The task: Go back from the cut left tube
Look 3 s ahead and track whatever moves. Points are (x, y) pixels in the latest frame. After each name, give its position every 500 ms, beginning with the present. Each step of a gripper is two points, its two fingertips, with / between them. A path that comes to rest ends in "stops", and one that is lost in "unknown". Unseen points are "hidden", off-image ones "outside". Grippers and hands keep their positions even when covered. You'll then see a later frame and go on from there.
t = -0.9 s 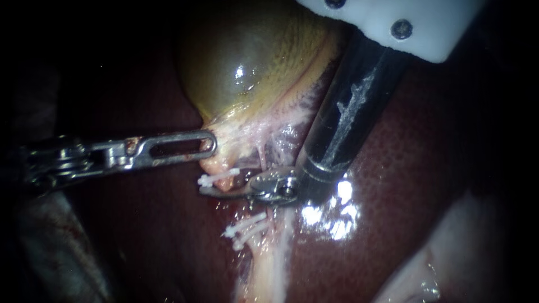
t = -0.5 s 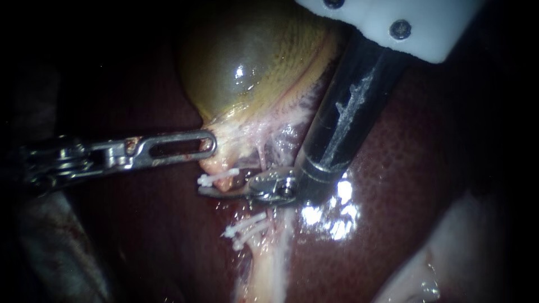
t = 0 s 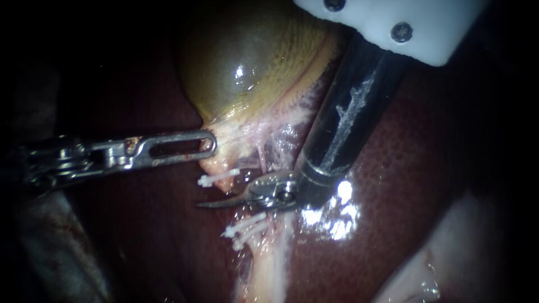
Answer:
yellow-green gallbladder: (257, 66) (257, 66) (258, 66) (259, 66) (263, 65) (268, 65) (271, 66)
duct stump with white clip: (221, 175) (221, 175) (223, 175) (225, 176) (232, 176) (244, 178) (251, 179)
left gripper (forceps): (216, 141)/(214, 147) (216, 141)/(214, 147) (218, 141)/(216, 147) (219, 141)/(218, 147) (227, 143)/(225, 149) (240, 146)/(238, 152) (247, 149)/(246, 155)
right gripper (scissors): (198, 203)/(195, 205) (213, 186)/(205, 214) (255, 167)/(245, 198) (296, 148)/(285, 182) (324, 135)/(310, 171) stops

